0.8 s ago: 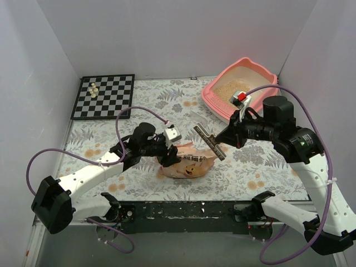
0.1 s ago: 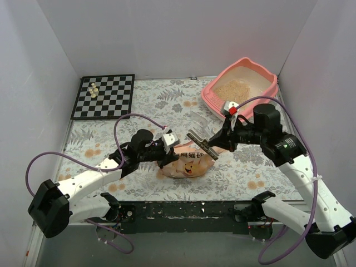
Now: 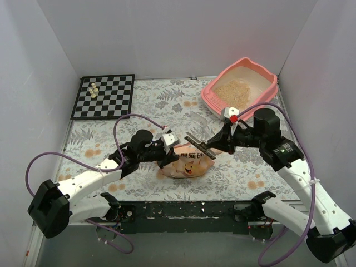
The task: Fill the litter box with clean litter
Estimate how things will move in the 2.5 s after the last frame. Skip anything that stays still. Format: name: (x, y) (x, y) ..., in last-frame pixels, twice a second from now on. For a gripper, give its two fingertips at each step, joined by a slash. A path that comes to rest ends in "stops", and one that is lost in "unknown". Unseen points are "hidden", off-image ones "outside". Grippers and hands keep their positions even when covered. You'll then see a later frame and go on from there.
long black bag clip: (200, 146) (197, 147) (196, 150) (197, 155) (195, 157) (193, 158)
robot's right gripper: (206, 143)/(206, 143) (201, 143)/(201, 143) (202, 148)/(202, 148) (204, 153)/(204, 153) (201, 157)/(201, 157) (203, 164)/(205, 150)

